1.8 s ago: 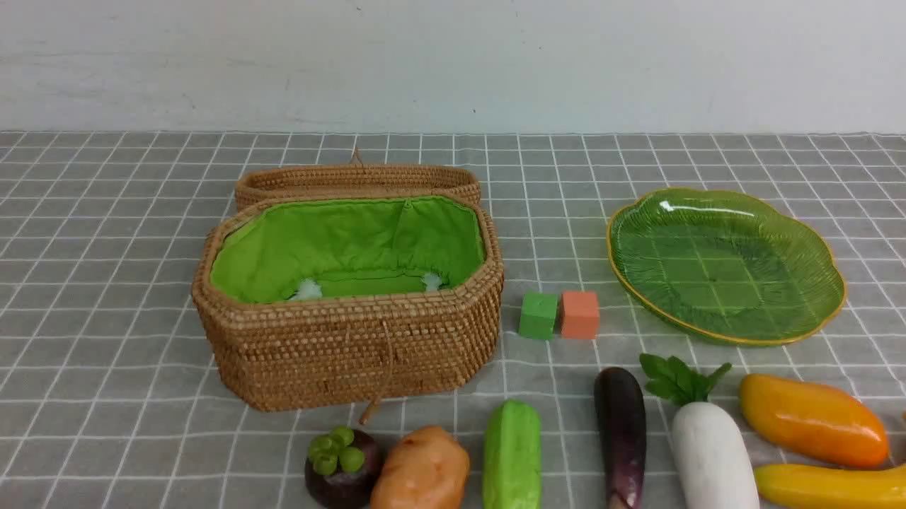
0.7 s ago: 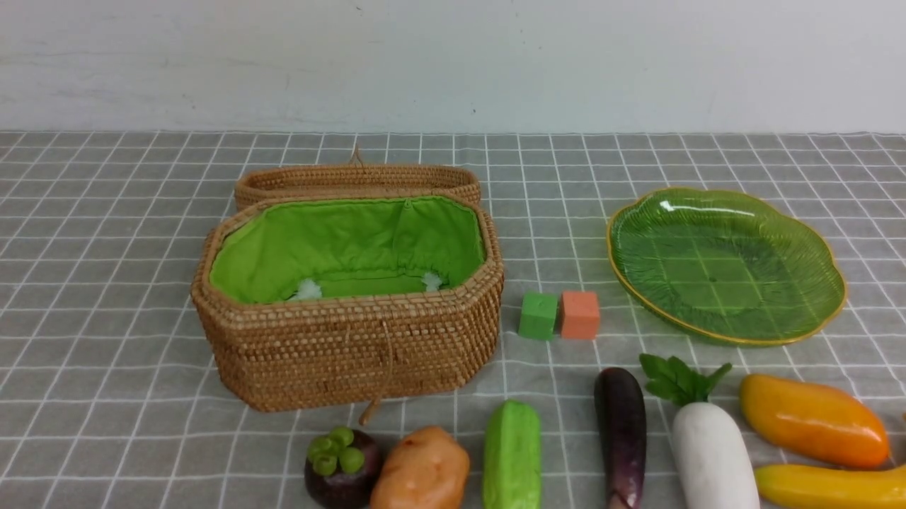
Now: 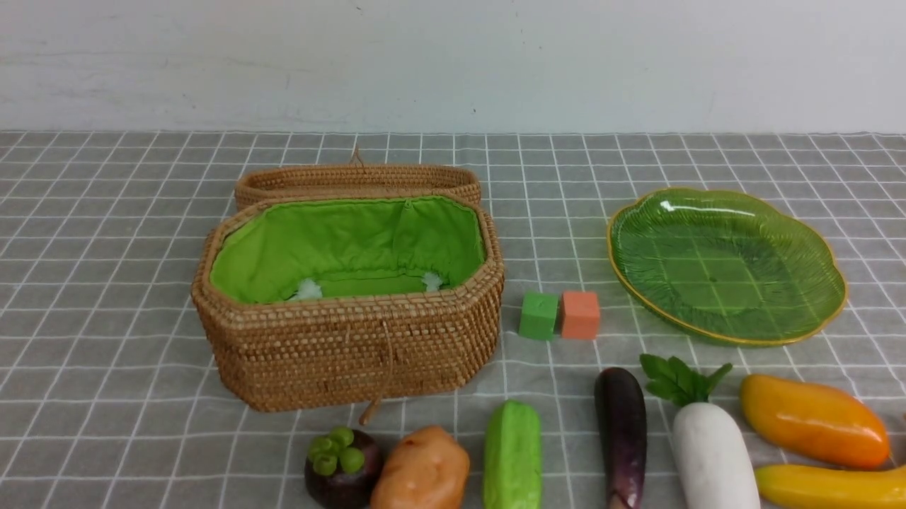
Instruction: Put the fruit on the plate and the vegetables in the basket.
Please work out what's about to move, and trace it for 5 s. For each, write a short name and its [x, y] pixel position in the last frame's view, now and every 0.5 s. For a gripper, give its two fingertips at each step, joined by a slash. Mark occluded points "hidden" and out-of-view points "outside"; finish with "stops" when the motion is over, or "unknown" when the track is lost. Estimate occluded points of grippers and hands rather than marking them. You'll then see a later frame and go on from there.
dark purple mangosteen: [344, 468] [344, 468] [344, 468] [344, 468] [327, 478] [284, 414] [453, 321] [675, 225] [695, 245] [726, 251] [750, 233]
robot's left gripper: outside outside [196, 417]/[252, 416] [293, 449]/[372, 439] [300, 464]/[359, 459] [237, 400]/[305, 400] [388, 150]/[450, 156] [650, 201]/[703, 207] [651, 241]/[701, 245] [631, 197]/[700, 207] [363, 175]/[441, 202]

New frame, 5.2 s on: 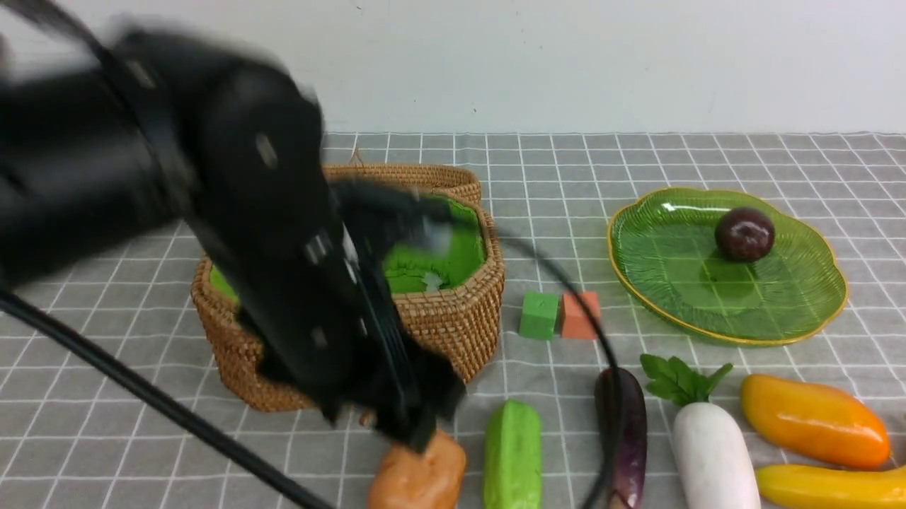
brown potato: [418, 471] [420, 478] [416, 256] [346, 246] [329, 277] [321, 293] hidden hidden [317, 294] stops
green cucumber: [512, 460] [512, 460] [512, 460] [512, 460] [512, 460] [512, 460] [484, 431] [414, 359] [344, 287] [354, 271] [379, 286]
robot's left gripper: [343, 391]/[418, 424] [396, 474]/[462, 496] [394, 281]/[476, 298] [270, 193]/[342, 178] [269, 230]/[346, 225] [398, 299]/[480, 310] [480, 477]/[541, 503] [465, 228]/[534, 243] [278, 185]/[336, 182] [291, 234]/[362, 237] [524, 299]/[599, 311]

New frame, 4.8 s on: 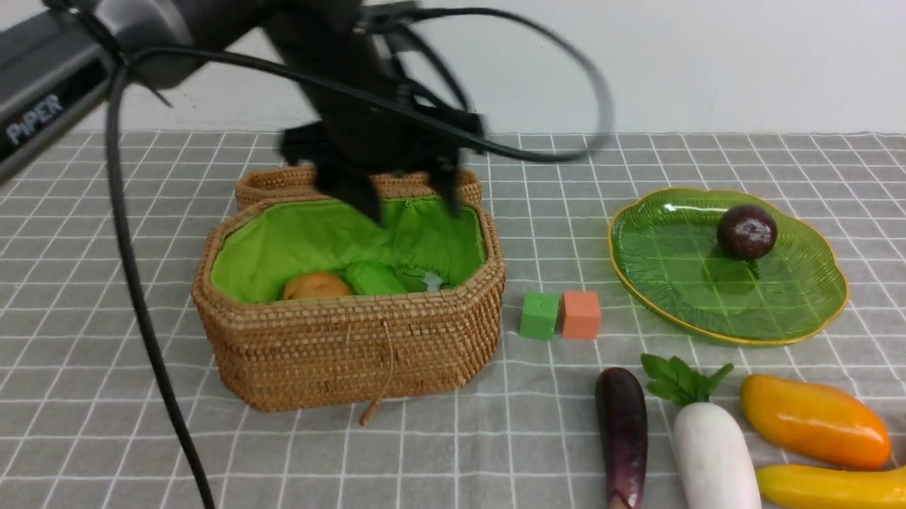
purple eggplant: [621, 438] [621, 438] [616, 441] [599, 443] [452, 170] [379, 189] [402, 237] [424, 285] [429, 294] stops
robot's left gripper: [402, 218]/[473, 216] [564, 403]/[632, 420] [593, 424]/[661, 434] [583, 421]/[627, 432] [420, 93]/[472, 102] [375, 139]/[420, 165] [299, 113]/[368, 153] [35, 133]/[76, 140] [113, 455]/[113, 455] [113, 436]/[113, 436] [85, 413]/[85, 413]

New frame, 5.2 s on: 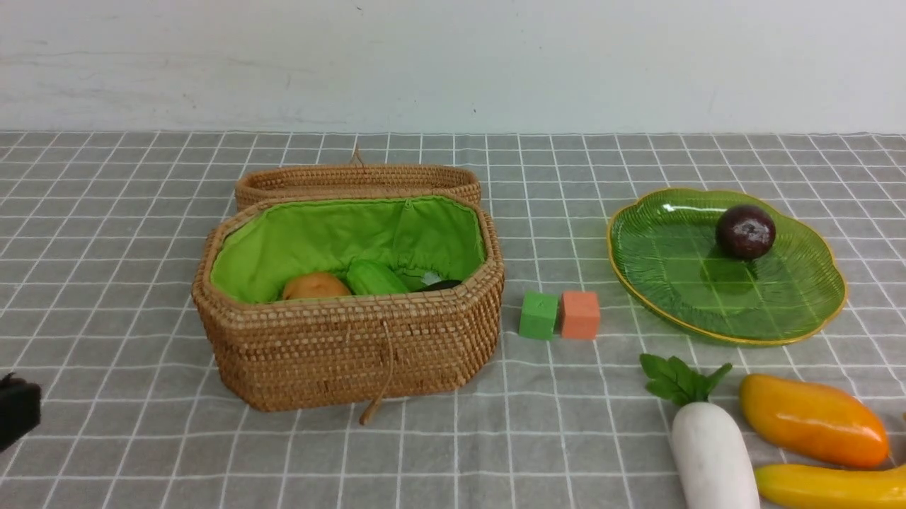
white radish with green leaves: [708, 444] [708, 444] [708, 444] [708, 444] [708, 444] [708, 444] [708, 444] [708, 444] [700, 442] [634, 388] [466, 149]
robot's left gripper: [25, 398]/[25, 398] outside outside stops
robot's right gripper: outside outside outside outside outside outside outside outside [669, 454]/[742, 442] [654, 481]/[710, 474] [507, 214]/[555, 202]

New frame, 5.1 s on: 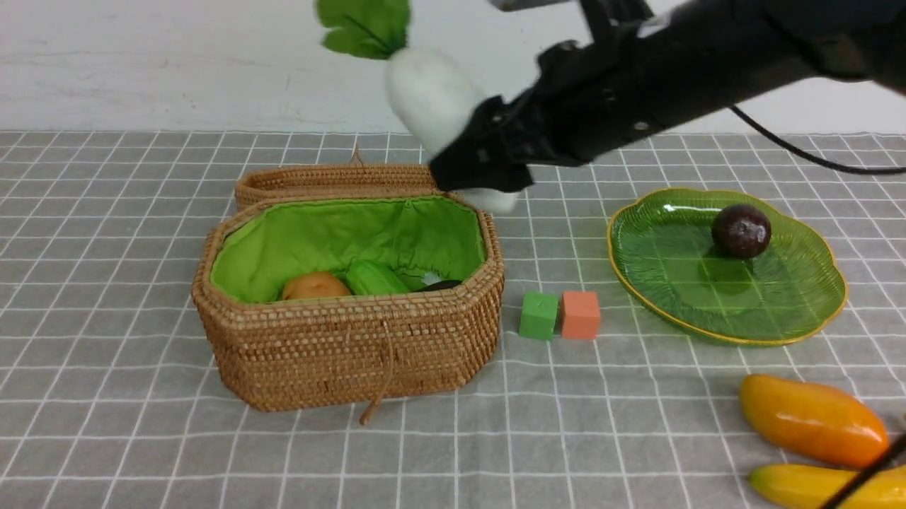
white radish with green leaves: [432, 102] [351, 172] [370, 211] [388, 249] stops
orange mango: [814, 420] [814, 420] [814, 420] [814, 420] [820, 422] [774, 354] [691, 240] [664, 259] [668, 263] stops
yellow banana: [841, 486] [841, 486] [841, 486] [841, 486] [841, 486] [841, 486] [841, 486] [841, 486] [841, 486] [841, 460] [841, 441]
robot's right gripper: [443, 179]/[488, 157] [365, 240]/[415, 199] [637, 180]/[683, 126] [807, 419]/[831, 357] [791, 448]/[806, 390] [742, 349]/[771, 302] [660, 236]/[709, 224] [656, 245]/[713, 235] [892, 362]/outside [894, 482]/outside [888, 451]/outside

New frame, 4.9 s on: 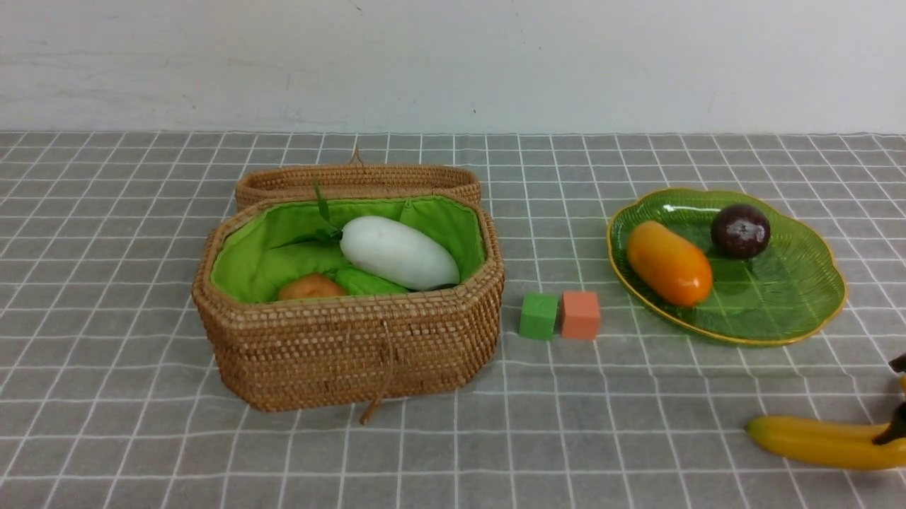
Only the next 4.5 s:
yellow banana: [841, 440] [841, 445] [854, 458] [820, 333] [791, 261] [770, 271] [756, 283] stops
robot's right gripper: [885, 454]/outside [904, 404]/outside [883, 437]/outside [892, 270]/outside [765, 238]/[800, 257] [794, 220]/[856, 252] outside outside outside outside

